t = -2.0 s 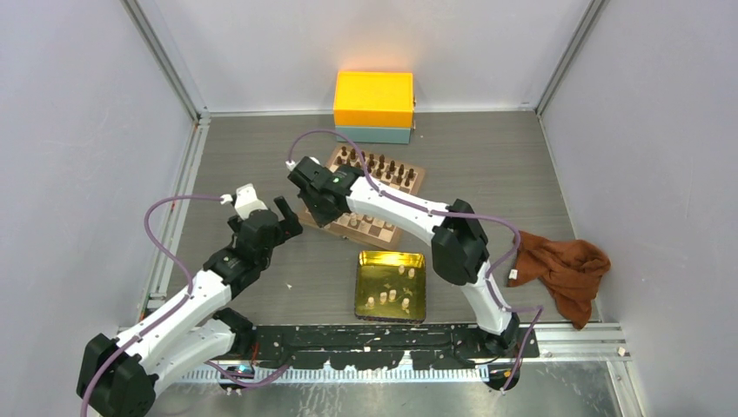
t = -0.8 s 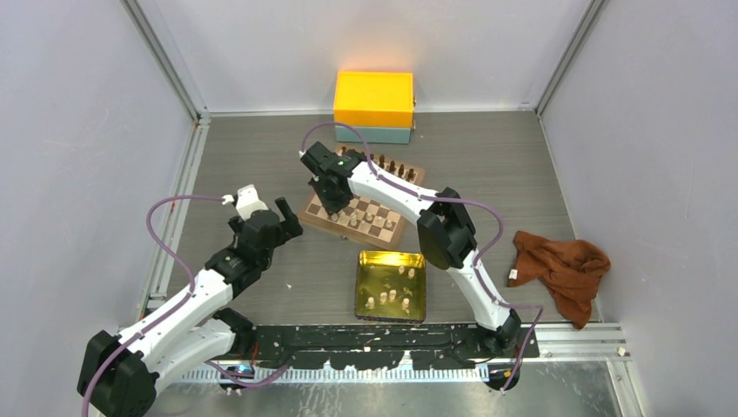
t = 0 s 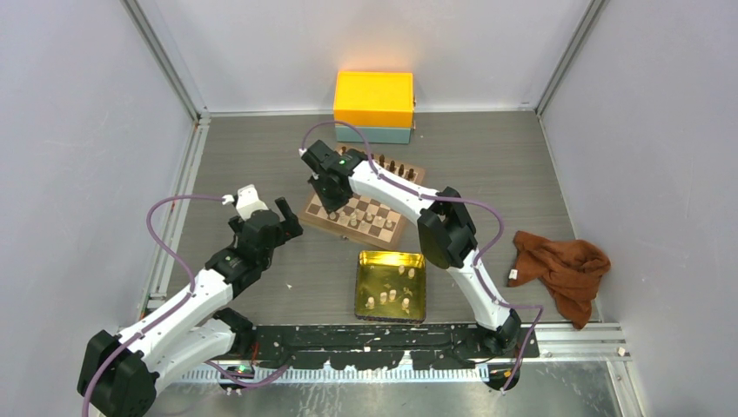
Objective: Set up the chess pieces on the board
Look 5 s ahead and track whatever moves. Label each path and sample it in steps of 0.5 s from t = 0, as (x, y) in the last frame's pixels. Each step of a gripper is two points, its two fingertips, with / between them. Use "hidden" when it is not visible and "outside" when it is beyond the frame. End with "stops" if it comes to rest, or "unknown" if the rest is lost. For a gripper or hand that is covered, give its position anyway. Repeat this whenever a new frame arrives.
robot's right gripper: (330, 212)/(333, 210) (329, 211)/(333, 209) (331, 215)/(337, 212) (331, 215)/(337, 212) (331, 215)/(337, 211) (329, 210)/(335, 206) (337, 206)/(344, 202) (361, 261)/(368, 256) (369, 289)/(377, 282) (364, 299)/(375, 290) (366, 304)/(376, 295)

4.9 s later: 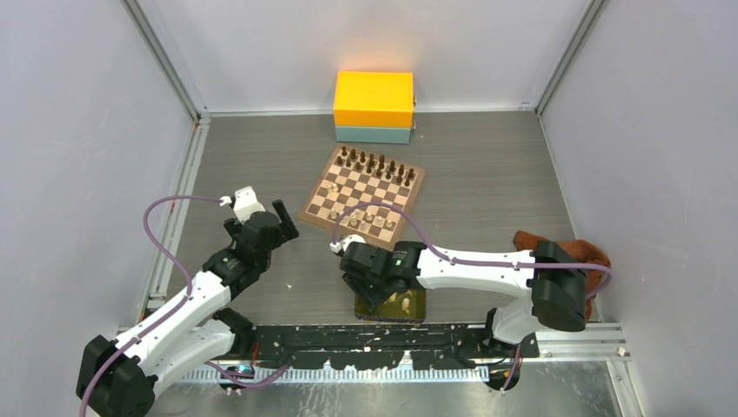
robot's left gripper: (257, 231)/(289, 219) (257, 231)/(289, 219) (257, 232)/(289, 220) (258, 232)/(289, 219) (258, 231)/(289, 219) (258, 231)/(289, 218) (255, 229)/(287, 216) (251, 227)/(281, 212) (246, 225)/(276, 210) stops
robot's right gripper: (366, 304)/(376, 294) (364, 307)/(374, 297) (365, 308)/(374, 298) (366, 306)/(374, 297) (369, 302)/(373, 298) (374, 299)/(378, 296) (370, 287)/(373, 283) (340, 230)/(344, 227) (312, 204)/(316, 201) (311, 205)/(315, 202) (311, 211)/(315, 208)

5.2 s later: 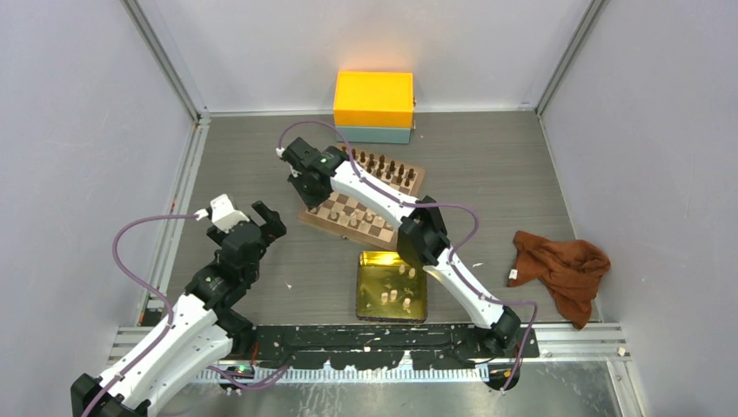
robot's right gripper: (311, 208)/(314, 205) (311, 208)/(315, 205) (308, 208)/(315, 204) (307, 208)/(315, 203) (309, 197)/(318, 192) (353, 214)/(363, 208) (391, 261)/(402, 256) (389, 281)/(401, 276) (376, 300)/(388, 293) stops

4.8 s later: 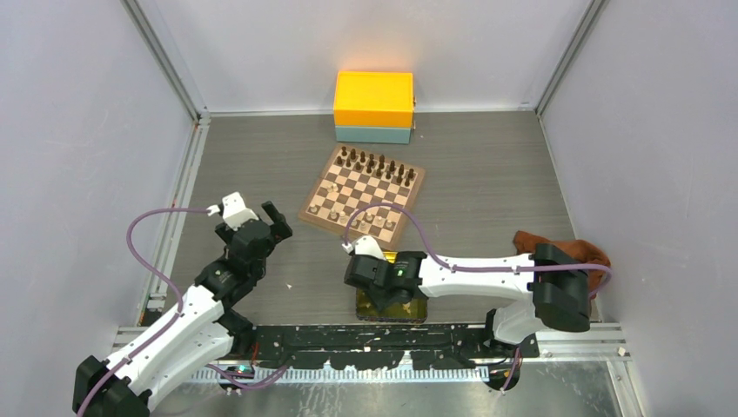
robot's right gripper: (378, 298)/(389, 290) (376, 295)/(387, 288) (378, 297)/(387, 291) (380, 298)/(388, 293) (381, 297)/(386, 294) (382, 295)/(387, 292) (379, 285)/(384, 282) (364, 236)/(369, 233) (335, 214)/(338, 209) (321, 209)/(324, 204) (320, 209)/(323, 205)

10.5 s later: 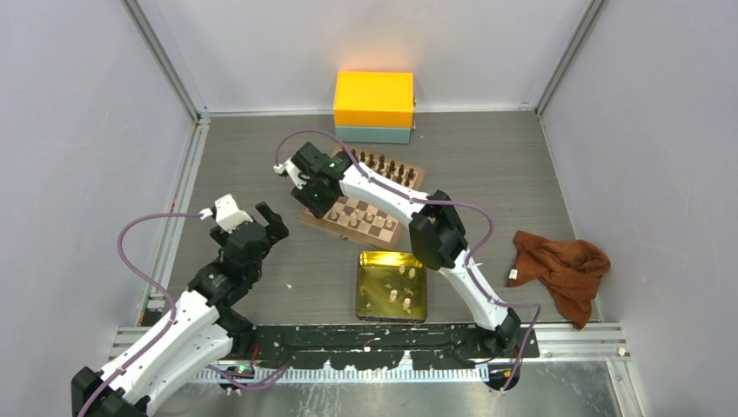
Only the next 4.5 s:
robot's left gripper: (247, 231)/(277, 215) (248, 230)/(278, 215) (248, 229)/(279, 214) (248, 229)/(279, 214) (249, 229)/(279, 214) (249, 229)/(279, 214) (249, 229)/(279, 213) (247, 220)/(278, 204) (277, 198)/(310, 189) (298, 190)/(326, 184)
robot's right gripper: (316, 217)/(322, 210) (317, 216)/(323, 209) (318, 212)/(321, 208) (319, 211)/(323, 207) (321, 210)/(324, 206) (319, 212)/(326, 203) (318, 212)/(326, 203) (319, 199)/(327, 189) (351, 172)/(363, 165) (360, 171)/(372, 165)

